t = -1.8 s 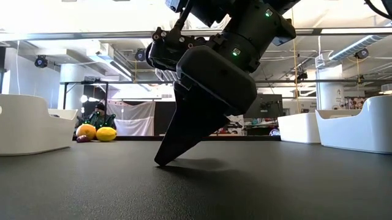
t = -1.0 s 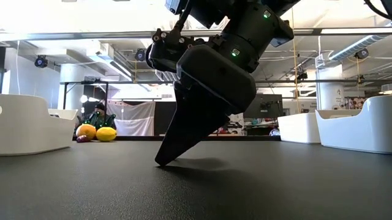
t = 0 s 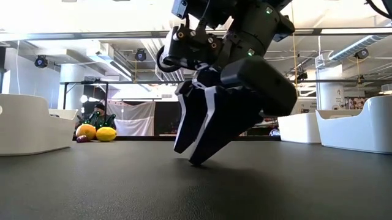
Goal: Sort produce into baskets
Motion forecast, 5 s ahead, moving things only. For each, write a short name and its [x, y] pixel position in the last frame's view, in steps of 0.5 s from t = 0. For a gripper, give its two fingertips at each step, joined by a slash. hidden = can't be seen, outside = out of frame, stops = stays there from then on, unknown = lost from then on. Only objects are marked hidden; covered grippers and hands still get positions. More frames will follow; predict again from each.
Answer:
small purple eggplant: hidden hidden hidden hidden hidden hidden [80, 141] [184, 132] [228, 135] [223, 141] [221, 142]
left gripper: outside outside outside outside outside outside [87, 126]/[94, 121] [185, 122]/[188, 118] [220, 125]/[221, 124] [198, 119]/[196, 125] [181, 100]/[180, 110]
right gripper: [194, 164]/[178, 152] [232, 163]/[205, 147] [242, 161]/[217, 148] [245, 161]/[221, 148] [250, 157]/[226, 144] [269, 154]/[244, 141] [286, 153]/[262, 141] [280, 141]/[265, 130] [262, 137]/[255, 128] [236, 135]/[233, 129] [223, 136]/[223, 131]

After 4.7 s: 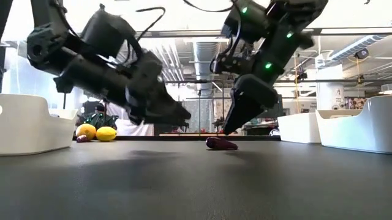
small purple eggplant: [221, 144] [221, 141] [221, 137] [188, 137] [162, 137] [163, 140] [164, 144] [126, 101] hidden hidden hidden
left gripper: [189, 116]/[187, 125] [175, 89]/[175, 99] [160, 61]/[163, 73] [134, 69]/[136, 80] [117, 81]/[119, 90] [136, 110]/[137, 113] [155, 139]/[156, 137] [125, 105]/[127, 101] [47, 103]/[54, 101] [9, 121]/[20, 120] outside
right gripper: [226, 134]/[225, 129] [221, 138]/[222, 132] [216, 142]/[219, 136] [182, 141]/[187, 135] [158, 137]/[164, 131] [176, 119]/[181, 114] [193, 101]/[197, 98] [205, 94]/[205, 91] [213, 99]/[210, 95] [214, 93]/[214, 91] [210, 75]/[211, 79]

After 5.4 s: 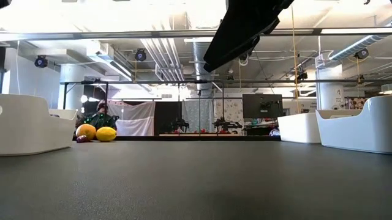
white scoop-sided basket: [29, 126] [30, 126] [31, 126] [33, 126] [33, 126] [33, 126] [30, 126] [17, 129] stops
left gripper: outside outside outside outside outside [33, 123]/[40, 122] [73, 108]/[76, 106] [49, 107]/[54, 105] [70, 112]/[76, 111] [90, 118]/[99, 117] [95, 123]/[107, 123]
right gripper: [206, 60]/[208, 70] [205, 58]/[207, 69] [206, 52]/[208, 64] [217, 34]/[216, 49] [224, 34]/[222, 50] [230, 45]/[228, 59] [227, 61]/[227, 69] [229, 63]/[229, 71] [233, 72]/[231, 76] [238, 81]/[233, 80] [239, 86]/[232, 83]

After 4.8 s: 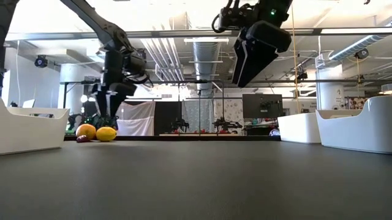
small purple eggplant: [83, 139] [83, 139] [83, 139] [81, 139] [79, 139] [84, 140] [89, 141] [97, 139] [111, 123] [90, 143] [82, 151]
left gripper: [102, 121]/[112, 121] [84, 126]/[99, 127] [80, 133]/[95, 134] [79, 134]/[91, 136] [74, 137]/[86, 140] [81, 140]/[94, 144] [86, 141]/[100, 145] [96, 139]/[102, 142] [111, 128]/[116, 124] [95, 148]/[100, 141] [91, 131]/[98, 126]
right gripper: [240, 87]/[235, 83] [236, 86]/[228, 83] [243, 95]/[231, 89] [263, 113]/[246, 105] [274, 121]/[255, 113] [276, 122]/[257, 114] [276, 122]/[257, 114] [280, 119]/[259, 111] [292, 101]/[261, 102] [276, 96]/[244, 103] [292, 88]/[247, 100]

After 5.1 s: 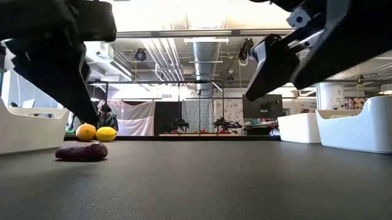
small purple eggplant: [82, 152] [78, 151] [73, 151] [59, 85] hidden hidden hidden hidden hidden hidden hidden
yellow lemon: [106, 134] [106, 134] [106, 134] [106, 134] [106, 134] [106, 134] [106, 134] [107, 134] [110, 134] [113, 134] [114, 134]
left gripper: [91, 125]/[98, 120] [89, 140]/[96, 135] [87, 156]/[95, 150] [67, 93]/[75, 87] [20, 116]/[27, 113] [29, 100]/[45, 100] [71, 103]/[83, 103] [107, 115]/[113, 115] [101, 128]/[108, 126] [94, 142]/[102, 138] [107, 142]/[115, 136]
right gripper: [297, 87]/[249, 99] [277, 83]/[240, 97] [256, 80]/[230, 94] [230, 68]/[216, 80] [231, 88]/[218, 91] [244, 80]/[228, 82] [250, 89]/[236, 88] [253, 102]/[243, 98] [256, 107]/[248, 103] [259, 112]/[252, 107] [259, 112]/[252, 107]

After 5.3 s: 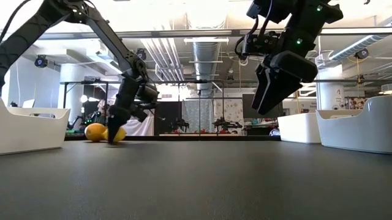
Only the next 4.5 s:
yellow lemon: [115, 134] [175, 114] [201, 119] [225, 134] [214, 136] [227, 123] [328, 77] [356, 101] hidden hidden
orange fruit: [96, 132] [104, 133] [105, 133] [102, 133] stops
left gripper: [110, 144]/[117, 136] [176, 124]/[174, 117] [209, 131]/[202, 126] [212, 136]/[207, 140] [184, 122]/[178, 128] [161, 97]/[156, 108] [153, 87]/[154, 98] [144, 87]/[139, 96] [133, 98]/[119, 101] [124, 117]/[106, 116]
right gripper: [261, 114]/[254, 108] [262, 114]/[254, 109] [241, 123]/[235, 119] [227, 124]/[222, 119] [212, 150]/[216, 141] [217, 136]/[223, 127] [321, 96]/[323, 89] [352, 115]/[351, 109] [351, 102]/[347, 98] [341, 86]/[335, 81]

